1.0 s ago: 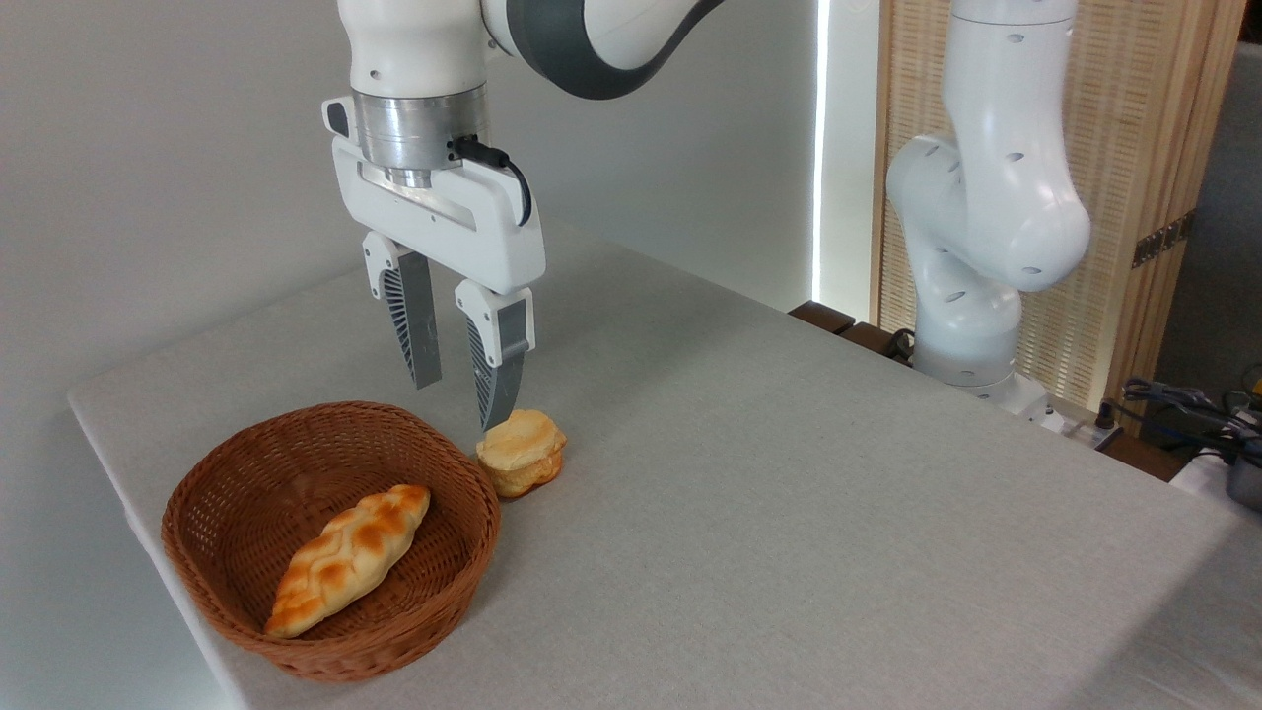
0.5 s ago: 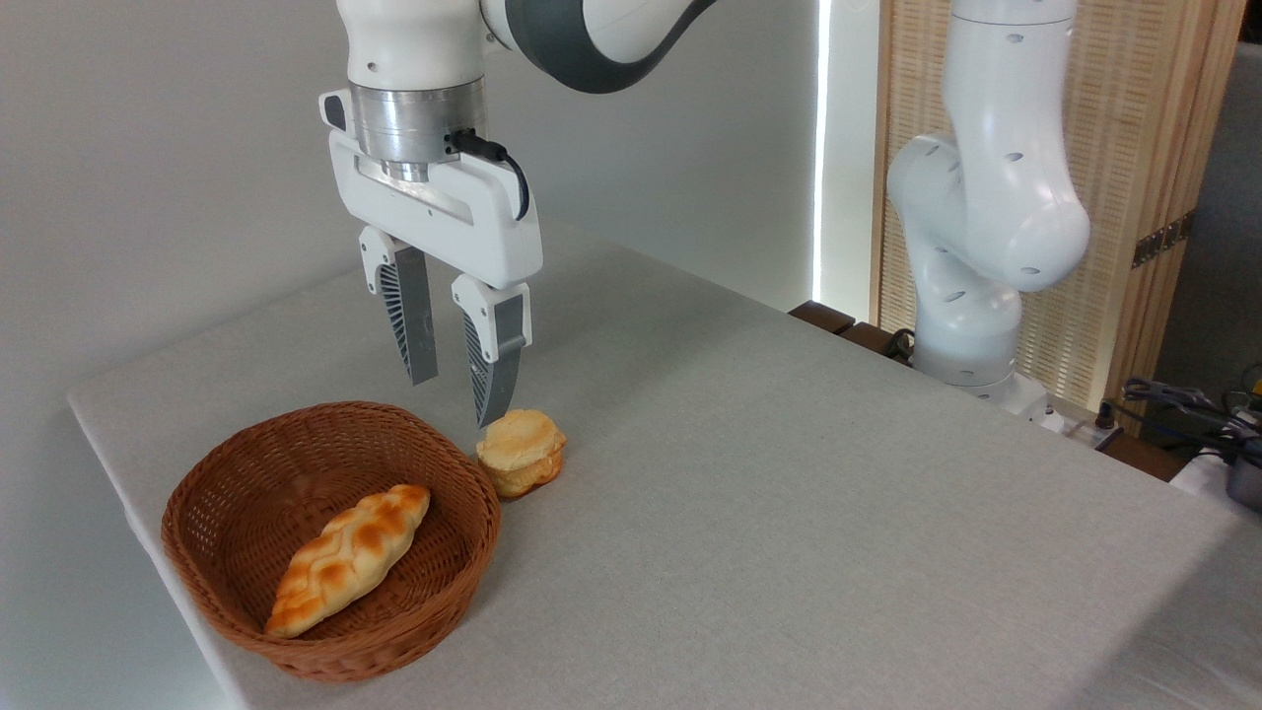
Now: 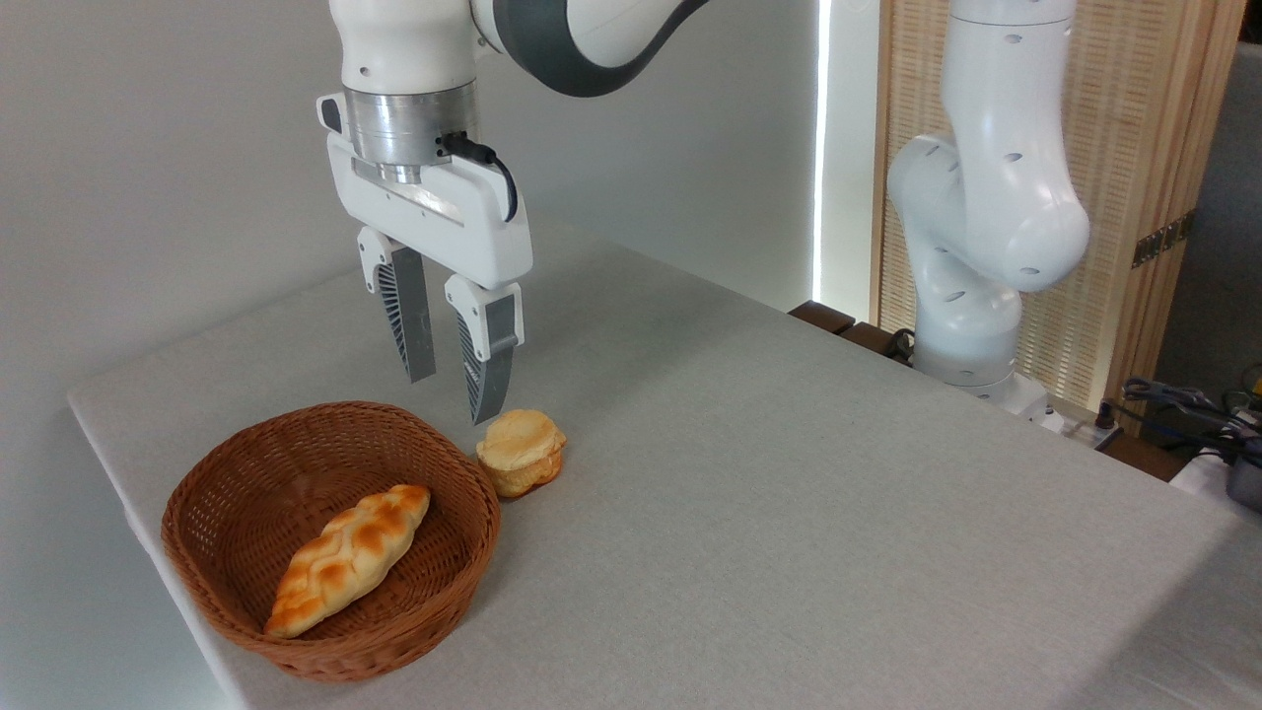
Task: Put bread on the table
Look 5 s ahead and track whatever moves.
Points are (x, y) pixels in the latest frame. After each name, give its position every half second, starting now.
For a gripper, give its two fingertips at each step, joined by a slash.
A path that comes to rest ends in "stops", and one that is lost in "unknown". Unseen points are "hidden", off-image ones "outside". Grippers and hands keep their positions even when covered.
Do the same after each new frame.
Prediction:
long braided bread loaf: (347, 558) (347, 558) (347, 558) (347, 558) (347, 558) (345, 558) (319, 509) (396, 414) (546, 389) (572, 408) (653, 489)
robot gripper: (420, 377)/(485, 420) (386, 423)/(450, 468) (366, 477)/(428, 524) (354, 510)/(415, 557) (343, 525)/(402, 572) (353, 534)/(387, 558) (328, 479)/(362, 502) (404, 381)/(440, 404) (548, 361)/(582, 379) (552, 351)/(605, 392) (493, 310)/(548, 357)

